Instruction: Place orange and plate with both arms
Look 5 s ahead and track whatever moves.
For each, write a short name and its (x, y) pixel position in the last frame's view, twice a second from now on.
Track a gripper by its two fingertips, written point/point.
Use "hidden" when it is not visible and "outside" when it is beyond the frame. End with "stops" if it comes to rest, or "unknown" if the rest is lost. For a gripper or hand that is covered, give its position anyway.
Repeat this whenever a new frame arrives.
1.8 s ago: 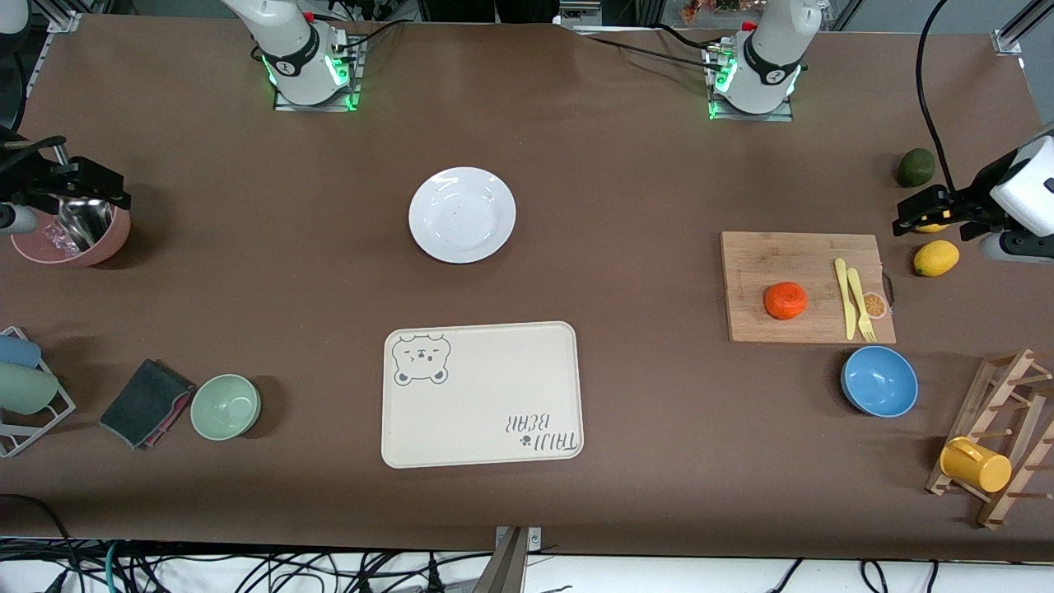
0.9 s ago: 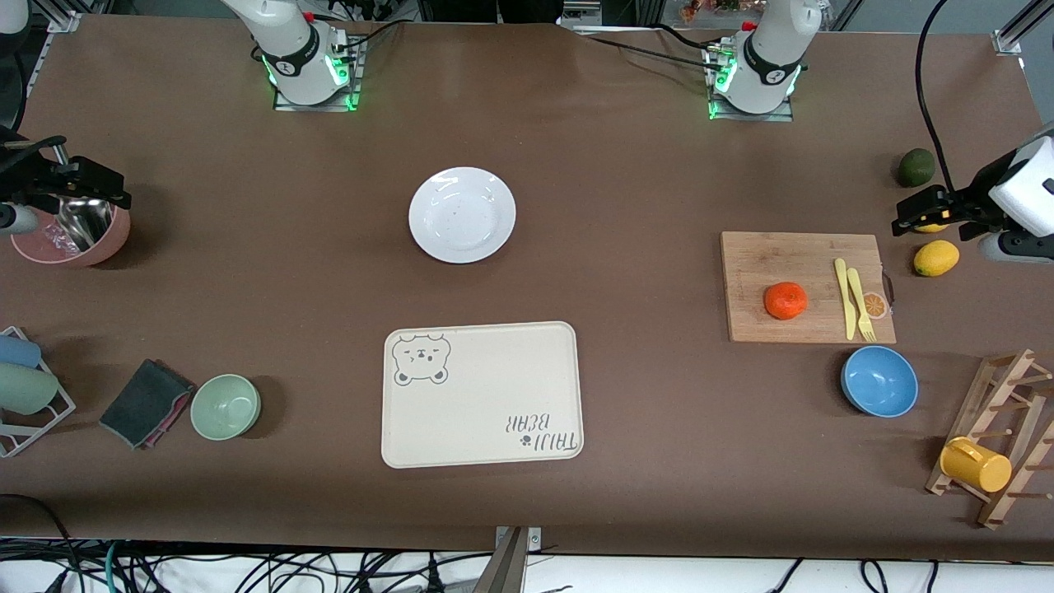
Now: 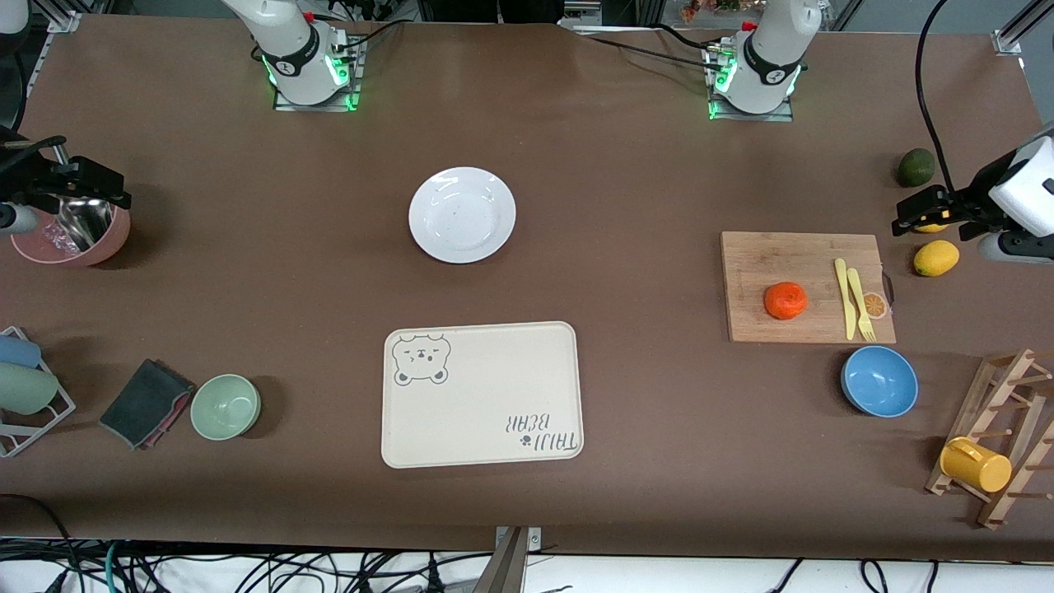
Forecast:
robot's left gripper: (897, 229)/(959, 233) (897, 229)/(959, 233) (895, 229)/(957, 234) (877, 236)/(935, 240) (814, 260)/(865, 266) (786, 264)/(833, 271) (776, 273)/(821, 277) (767, 282)/(811, 284) (763, 292)/(806, 294) (765, 297)/(800, 299) (756, 300)/(789, 299)

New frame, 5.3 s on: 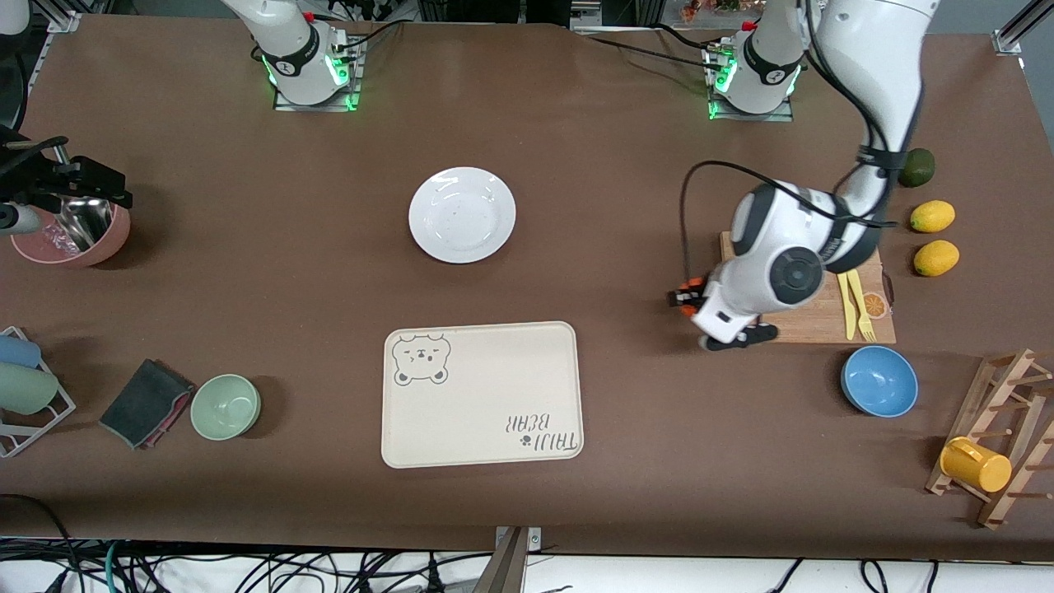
orange: (702, 296) hidden hidden hidden hidden (473, 226) stops
robot's left gripper: (682, 299)/(715, 293) (558, 260)/(590, 250) (477, 234)/(507, 222) (459, 228)/(487, 215) (452, 227)/(490, 212) (493, 253)/(531, 231) (619, 305)/(662, 282) (775, 323)/(820, 311) (867, 308)/(918, 306) (886, 261)/(950, 264) (888, 244)/(951, 246)
robot's right gripper: (61, 207)/(126, 202) (61, 207)/(126, 202) (61, 207)/(126, 202) (61, 207)/(126, 202) (61, 207)/(126, 202) (61, 207)/(126, 202) (61, 207)/(126, 202) (51, 206)/(116, 202) (54, 208)/(118, 205) (87, 213)/(149, 206) (164, 241)/(217, 230)

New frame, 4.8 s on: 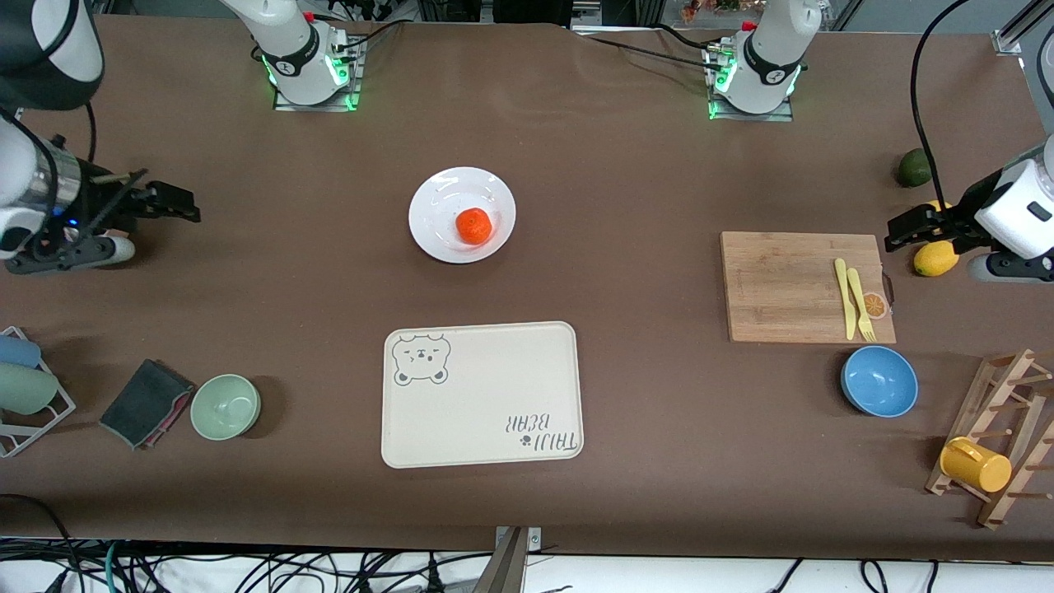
robot's right gripper: (136, 226)/(193, 216) (203, 254)/(251, 242) (303, 260)/(336, 250) (357, 245)/(379, 233) (391, 229)/(410, 213) (399, 224)/(417, 207) (412, 224)/(427, 210) (415, 223)/(427, 212) (418, 222)/(426, 216) (421, 222)/(426, 218) (428, 221)/(432, 217)

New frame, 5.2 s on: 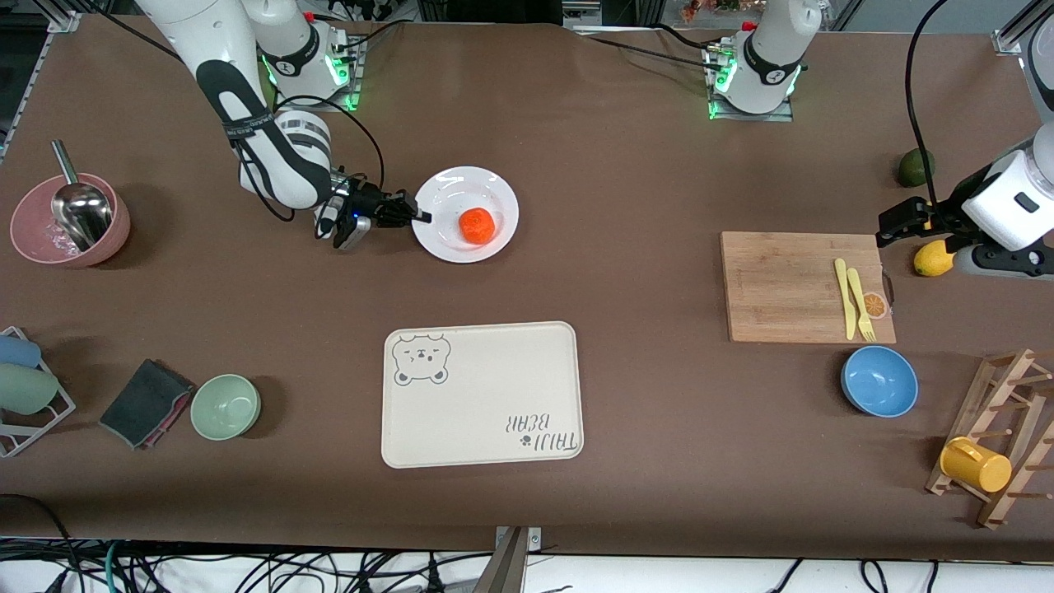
orange: (476, 226) (479, 231) (483, 266) (487, 330) (477, 385) (479, 397) stops
white plate: (464, 214) (467, 220) (470, 253) (477, 312) (469, 364) (471, 377) stops
robot's right gripper: (429, 220)/(432, 218) (431, 220)/(432, 219) (435, 246)/(436, 246) (441, 309)/(441, 308) (430, 360)/(431, 360) (435, 370)/(436, 370) (429, 376)/(433, 376) (412, 378)/(431, 374) (398, 372)/(420, 363) (340, 349)/(370, 337) (221, 304)/(266, 292)

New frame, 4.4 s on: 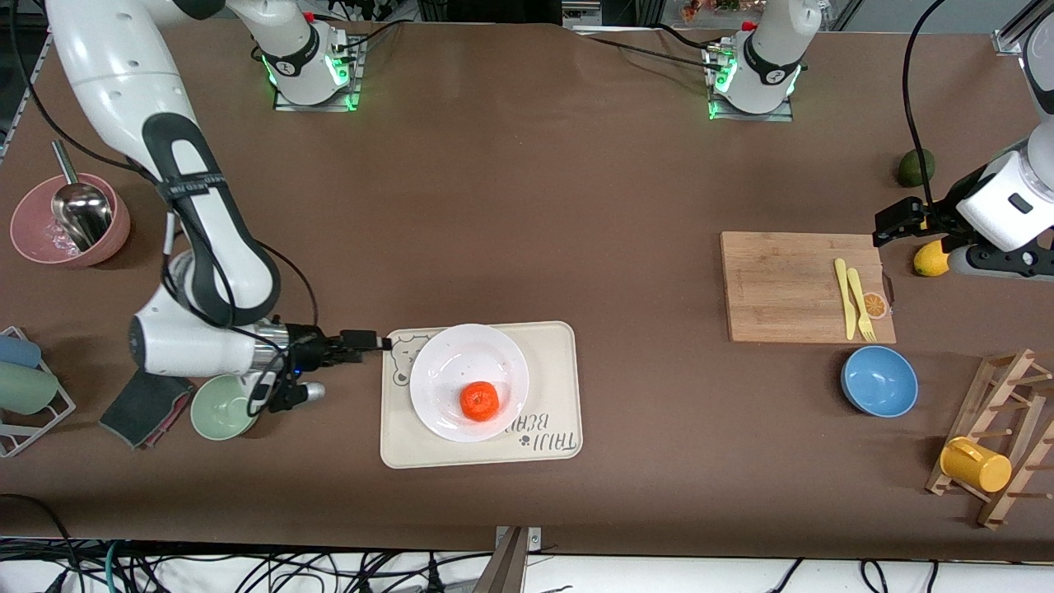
robot's right gripper: (363, 357)/(390, 345) (247, 317)/(287, 304) (161, 255)/(216, 246) (125, 242)/(182, 236) (104, 236)/(164, 231) (78, 195)/(143, 191) (87, 178)/(150, 173) (85, 197)/(148, 192) stops

